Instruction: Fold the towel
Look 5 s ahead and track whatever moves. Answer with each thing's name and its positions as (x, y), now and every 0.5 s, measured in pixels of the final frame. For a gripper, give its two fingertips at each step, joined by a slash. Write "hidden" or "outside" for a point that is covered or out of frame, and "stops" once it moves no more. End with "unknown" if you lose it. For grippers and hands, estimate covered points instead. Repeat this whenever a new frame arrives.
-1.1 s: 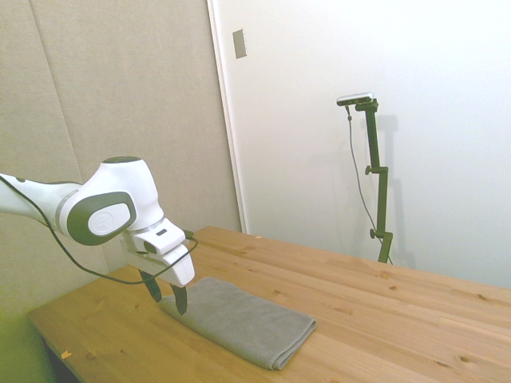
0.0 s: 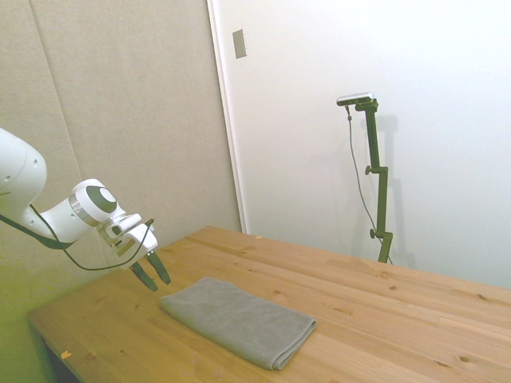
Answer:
gray towel: (239, 321) (239, 321) (239, 321) (239, 321) (239, 321) (238, 320) (239, 320) (243, 318) (249, 319) (258, 325) (263, 329)
gripper: (169, 280)/(156, 286) (170, 282)/(160, 292) (175, 288)/(165, 299) (183, 293)/(173, 304) (183, 297)/(174, 306) (181, 302)/(175, 307) (174, 290)/(172, 291) (192, 273)/(192, 273) (226, 277)/(226, 277) (257, 297)/(257, 297) (274, 312)/(273, 311)

